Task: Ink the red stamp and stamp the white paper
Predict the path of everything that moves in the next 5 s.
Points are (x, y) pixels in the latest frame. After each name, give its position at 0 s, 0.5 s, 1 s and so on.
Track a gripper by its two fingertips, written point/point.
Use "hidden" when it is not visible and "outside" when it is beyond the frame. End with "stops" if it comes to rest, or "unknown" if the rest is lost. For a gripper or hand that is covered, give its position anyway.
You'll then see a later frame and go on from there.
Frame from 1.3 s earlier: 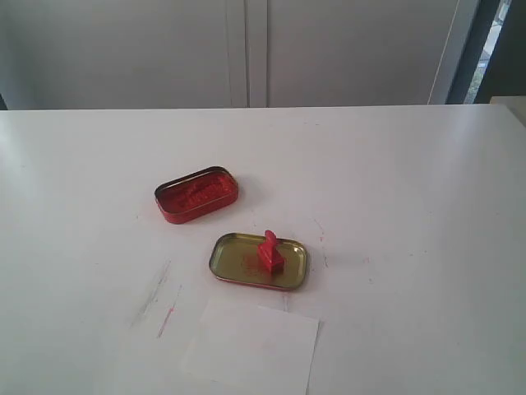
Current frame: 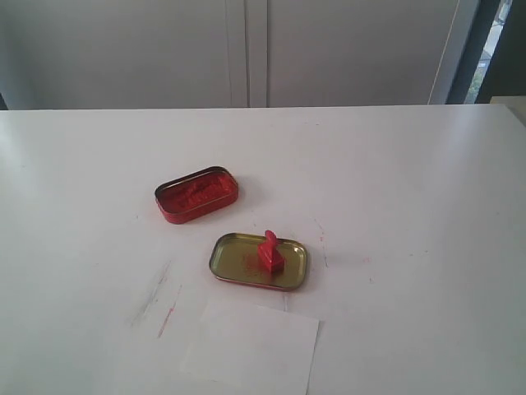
robot's right gripper: outside outside outside outside outside outside (494, 185)/(495, 185) (398, 205)/(398, 205) (327, 203)/(327, 203) (291, 212)/(291, 212) (279, 219)/(279, 219)

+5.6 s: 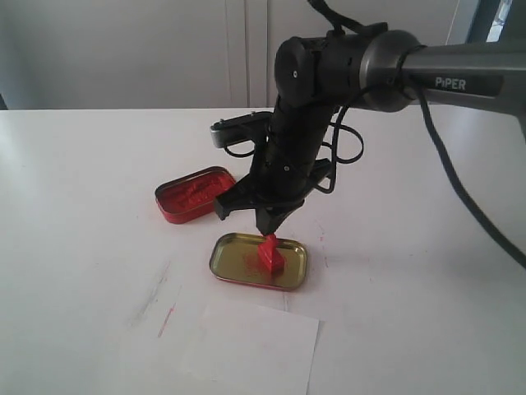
red stamp: (270, 253) (270, 253) (270, 253) (270, 253) (270, 253) (270, 253) (270, 254) (272, 242) (273, 227) (268, 214) (264, 201)
robot's right gripper: (263, 232)/(263, 232) (269, 229)/(269, 229) (258, 240)/(279, 232) (258, 243)/(279, 235) (260, 259)/(280, 251) (260, 260)/(280, 252) (266, 260)/(277, 256) (266, 247)/(275, 244) (271, 233)/(279, 230) stops

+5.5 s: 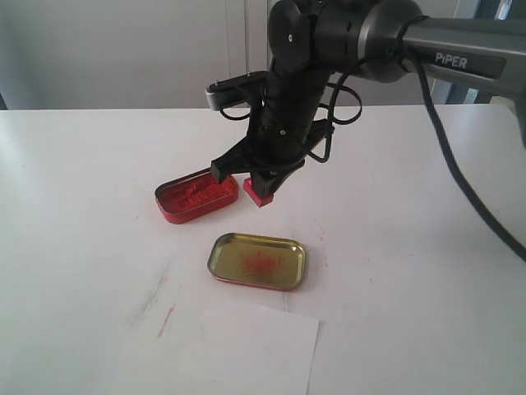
red stamp: (259, 188) (247, 165) (235, 149) (225, 146) (213, 157) (206, 172) (208, 182) (215, 184) (219, 186) (221, 186) (222, 178)
red ink pad tin: (196, 195) (196, 195) (196, 195) (196, 195) (196, 195) (196, 195) (196, 195) (204, 197) stops
robot's right gripper: (258, 194)/(266, 191) (246, 162)/(254, 158) (234, 156)/(241, 152) (226, 156)/(233, 152) (215, 167)/(220, 161) (206, 169)/(209, 162) (211, 190)/(213, 183) (217, 201)/(219, 194) (222, 197)/(224, 191) (225, 196)/(228, 190) (222, 185)/(226, 179)

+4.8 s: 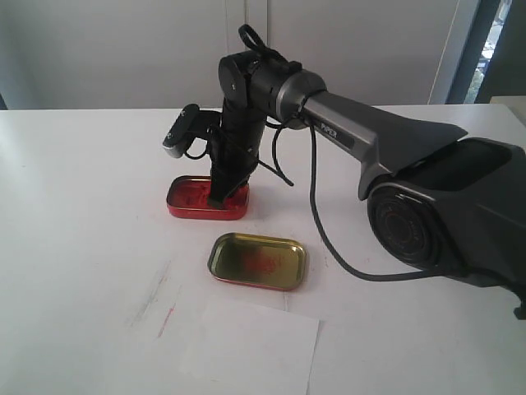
red stamp: (223, 186) (222, 174) (224, 190) (223, 191) (221, 190) (219, 189) (219, 189) (226, 189) (234, 187) (234, 180) (233, 174)
red ink pad tin: (208, 197) (208, 197) (208, 197) (208, 197) (206, 196) (204, 195) (204, 194) (210, 195) (217, 195) (218, 191) (217, 188)
robot's right gripper: (225, 196)/(228, 190) (225, 179)/(230, 174) (224, 201)/(229, 196) (223, 206)/(228, 201) (221, 205)/(226, 200) (220, 204)/(225, 199) (223, 203)/(227, 197) (229, 198)/(233, 192) (235, 195)/(238, 189) (234, 191)/(238, 186) (235, 190)/(239, 185)

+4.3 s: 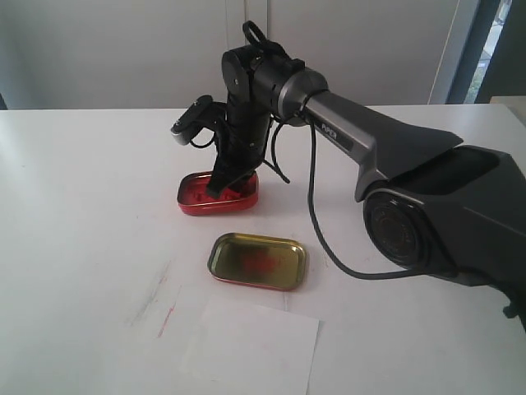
red stamp: (234, 183) (233, 177) (233, 171) (233, 167) (231, 168) (230, 168) (228, 154) (245, 157) (252, 175) (279, 208) (283, 287)
robot's right gripper: (234, 191)/(238, 186) (234, 191)/(238, 186) (234, 178)/(238, 173) (233, 173)/(237, 168) (233, 173)/(237, 168) (234, 176)/(235, 170) (231, 161)/(233, 154) (244, 164)/(248, 158) (255, 182)/(260, 176) (280, 216)/(285, 210) (283, 294)/(288, 285)

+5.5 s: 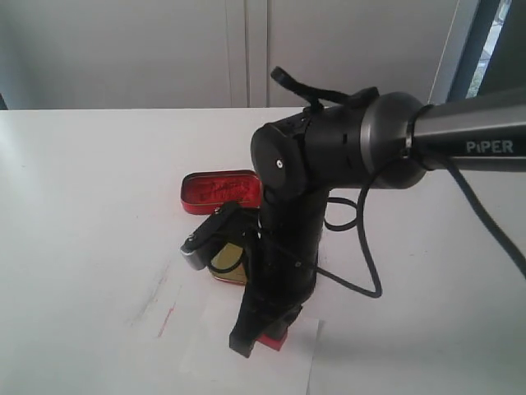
robot's right gripper: (272, 337)/(277, 328) (265, 338)/(270, 329) (264, 342)/(269, 332) (270, 353)/(275, 343) (271, 357)/(275, 348) (273, 358)/(277, 349) (272, 360)/(277, 350) (271, 359)/(276, 350) (272, 360)/(277, 350) (269, 356)/(273, 347) (265, 348)/(270, 339)

